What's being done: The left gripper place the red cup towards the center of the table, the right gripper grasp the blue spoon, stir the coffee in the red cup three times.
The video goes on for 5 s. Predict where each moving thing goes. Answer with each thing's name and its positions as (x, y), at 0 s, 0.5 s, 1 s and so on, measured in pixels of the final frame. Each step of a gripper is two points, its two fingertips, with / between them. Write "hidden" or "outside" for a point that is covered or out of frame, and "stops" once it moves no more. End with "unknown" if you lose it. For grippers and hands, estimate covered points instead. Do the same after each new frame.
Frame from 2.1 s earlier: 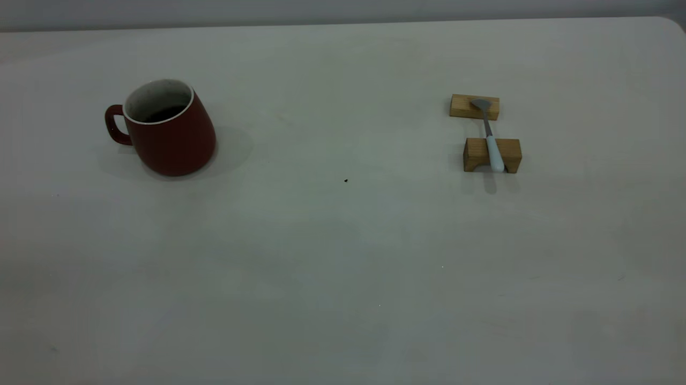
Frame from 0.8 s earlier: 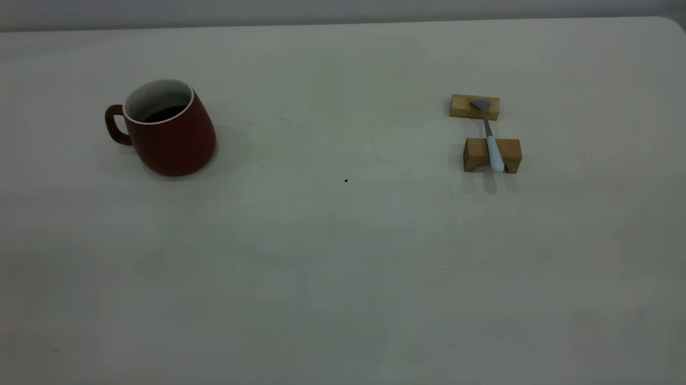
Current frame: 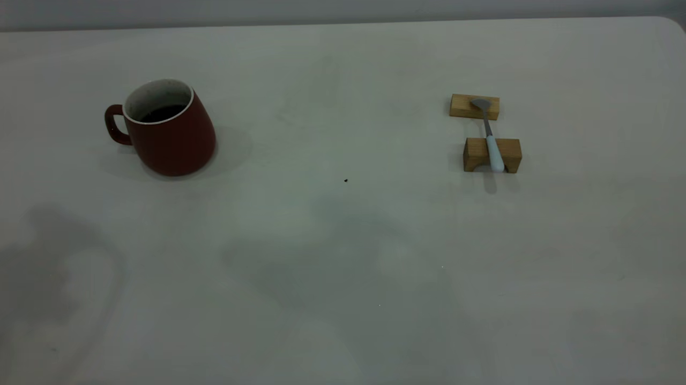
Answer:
red cup: (165, 127) (165, 127) (165, 127) (165, 127) (166, 127) (213, 131) (273, 141) (279, 144) stops
robot's left gripper: outside outside/(5, 54) (79, 69)/(78, 105) (118, 89)/(112, 121) (120, 107)/(116, 122) (168, 111)/(164, 124) (228, 120)/(224, 134) (237, 112)/(228, 147) outside outside outside

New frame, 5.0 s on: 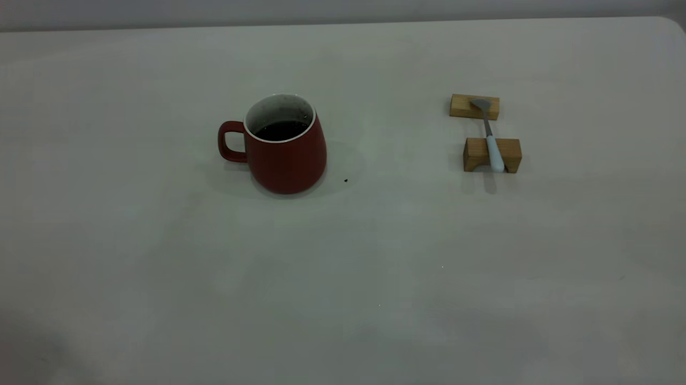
robot's right gripper: outside outside outside outside outside outside (662, 35)/outside (504, 117)/(554, 113) (479, 156)/(524, 152) (478, 172)/(521, 167) (510, 167)/(521, 165)

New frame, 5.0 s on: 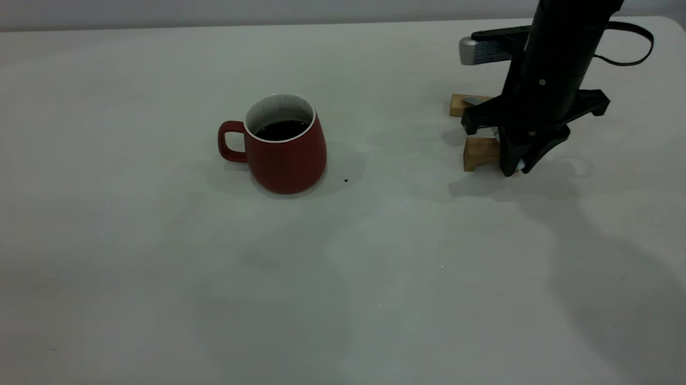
blue-handled spoon: (496, 134) (432, 30) (272, 0) (261, 22) (269, 81) (289, 100) (279, 104) (272, 108) (281, 113) (284, 118) (274, 125)
robot's right gripper: (508, 168)/(519, 166) (422, 34)/(435, 41) outside outside (237, 20)/(233, 28) (250, 44)/(247, 52) (234, 49)/(230, 56) (262, 54)/(259, 61) (227, 54)/(225, 63) (237, 72)/(234, 79) (235, 70)/(234, 80)

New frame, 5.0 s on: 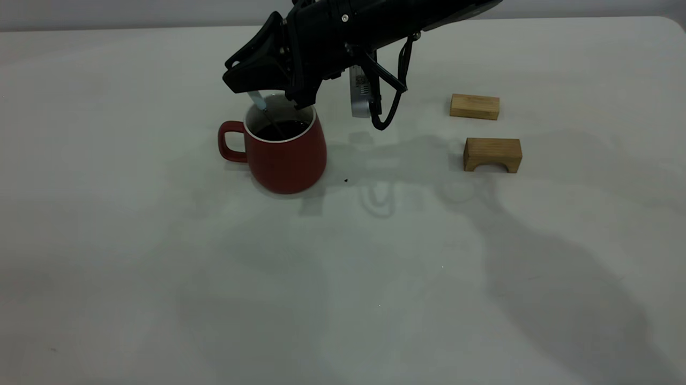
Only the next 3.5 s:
blue-handled spoon: (273, 125) (267, 132) (273, 139) stops
robot's right gripper: (235, 71)/(234, 80) (238, 73)/(240, 97) outside/(325, 13) outside outside outside outside outside

